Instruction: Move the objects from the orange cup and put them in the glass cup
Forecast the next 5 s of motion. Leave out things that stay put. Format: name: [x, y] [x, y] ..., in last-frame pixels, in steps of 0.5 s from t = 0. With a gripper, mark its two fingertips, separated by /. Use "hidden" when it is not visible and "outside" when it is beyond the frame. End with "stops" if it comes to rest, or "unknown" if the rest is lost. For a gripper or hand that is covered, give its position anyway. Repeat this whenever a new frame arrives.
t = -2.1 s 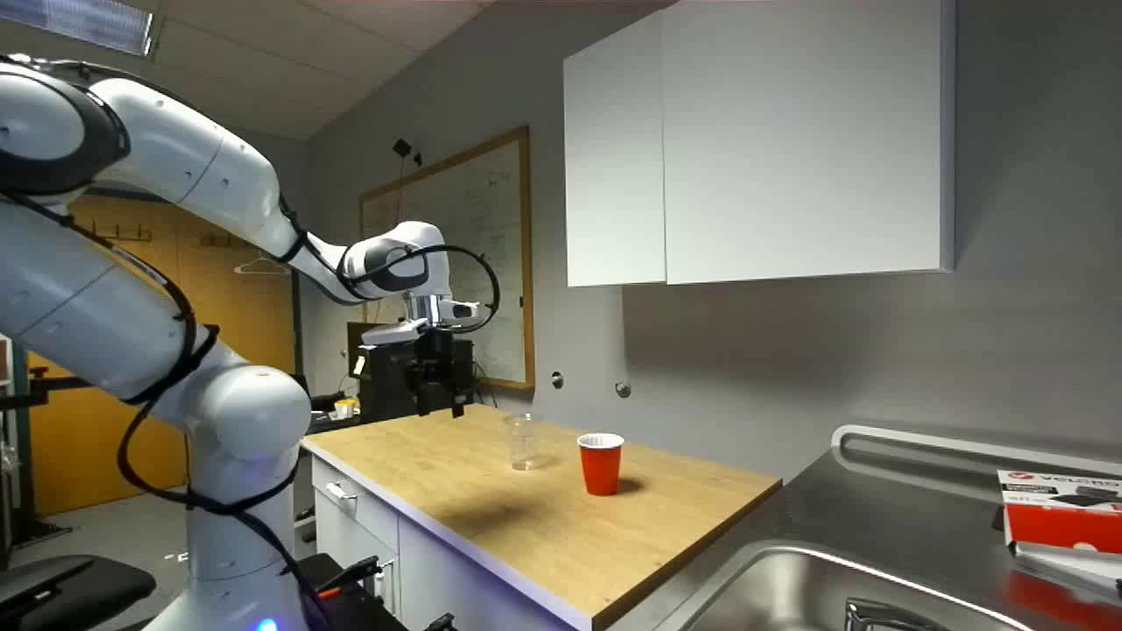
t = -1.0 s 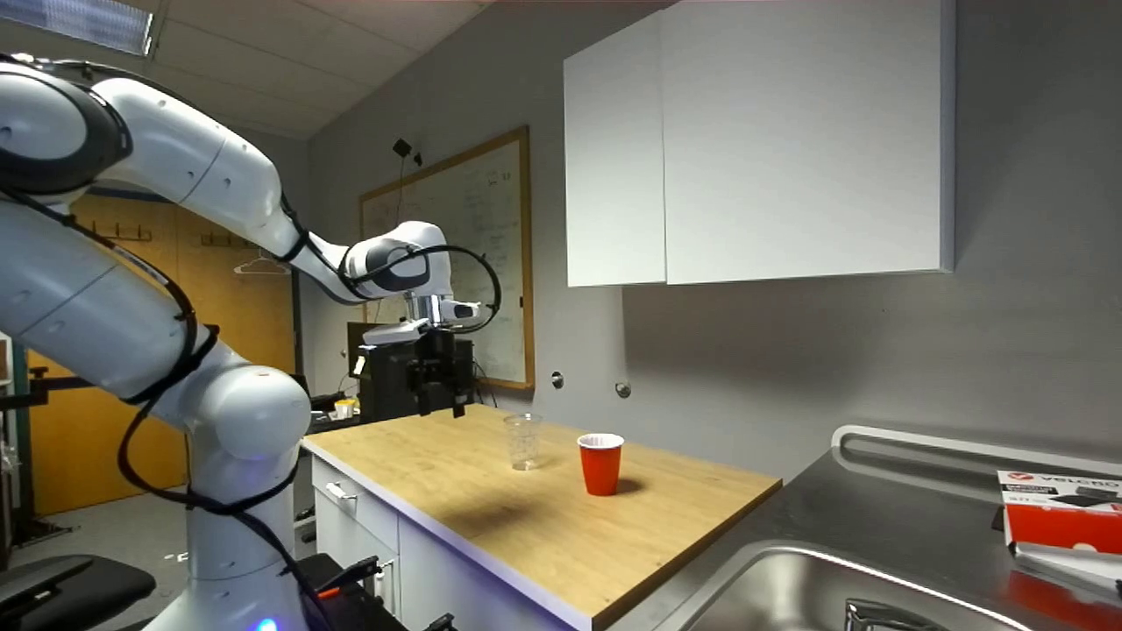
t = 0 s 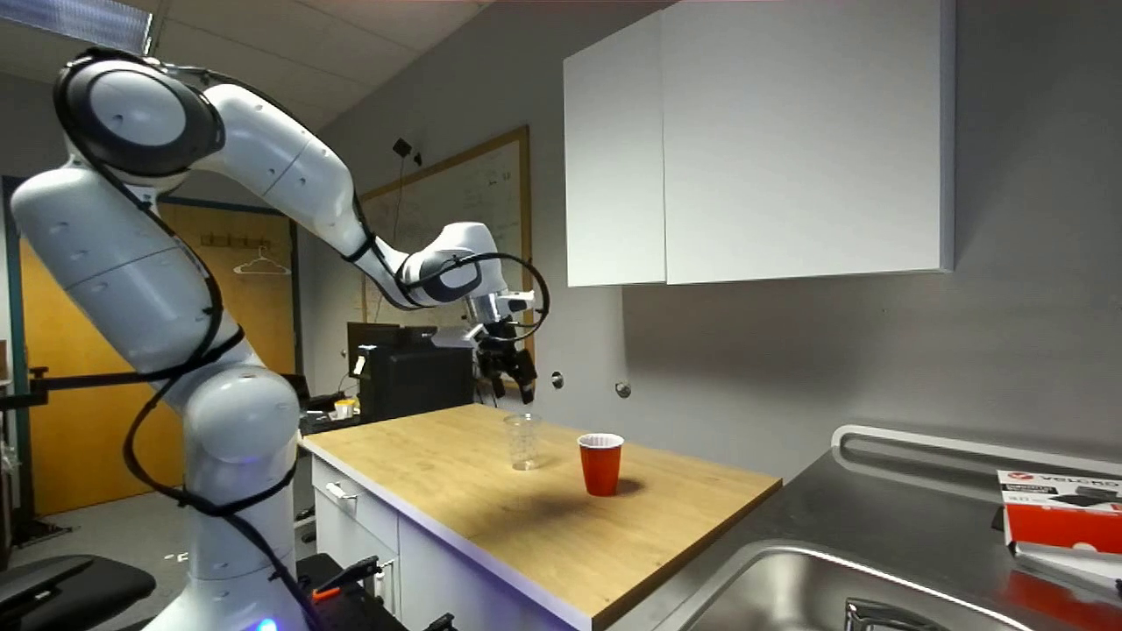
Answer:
orange plastic cup: [600, 464] [600, 464] [600, 464] [600, 464] [600, 464] [600, 465] [599, 465] [579, 456] [562, 443] [553, 420] [546, 399]
gripper: [528, 401]/[501, 397] [564, 392]/[538, 387] [596, 406]/[569, 400] [619, 425]/[592, 416] [630, 453]/[604, 440] [628, 482]/[609, 472] [617, 476]/[615, 474] [602, 462]/[600, 461] [568, 433]/[567, 432] [550, 400]/[549, 400] [549, 387]/[548, 387]

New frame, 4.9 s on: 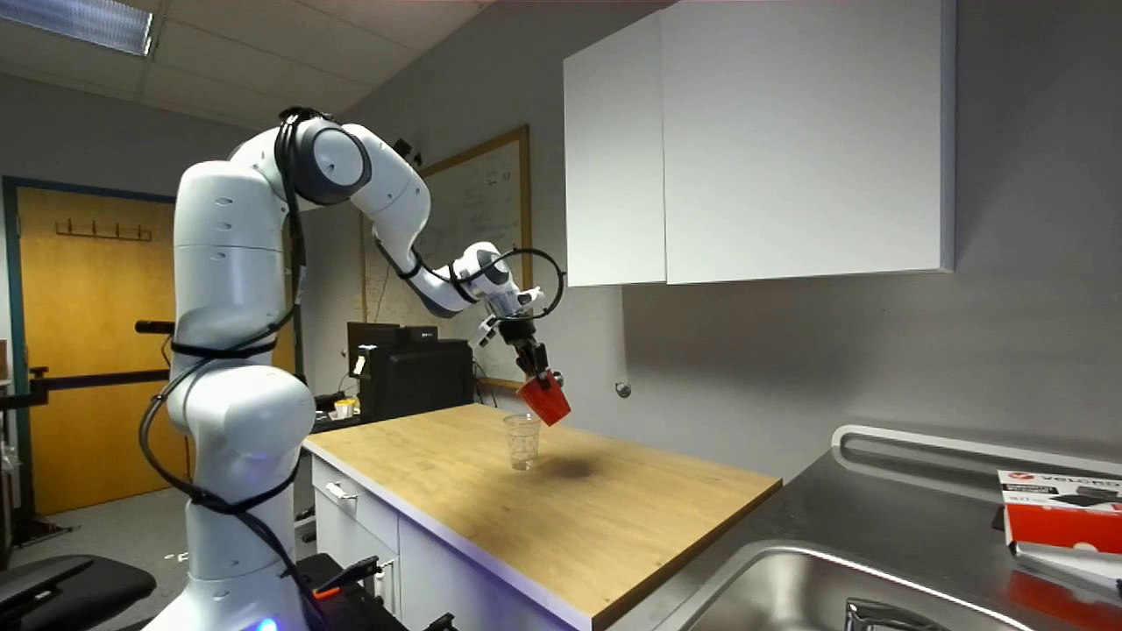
orange plastic cup: [545, 400] [554, 398] [559, 393] [552, 389] [547, 387] [543, 384] [542, 379] [542, 372] stops
gripper: [548, 387]/[547, 388] [556, 384]/[555, 385] [558, 379]/[558, 380] [547, 376]/[547, 377] [538, 375]/[538, 376] [534, 370]/[534, 371] [531, 364]/[532, 365] [530, 359]/[531, 360] [530, 355]/[530, 356] stops

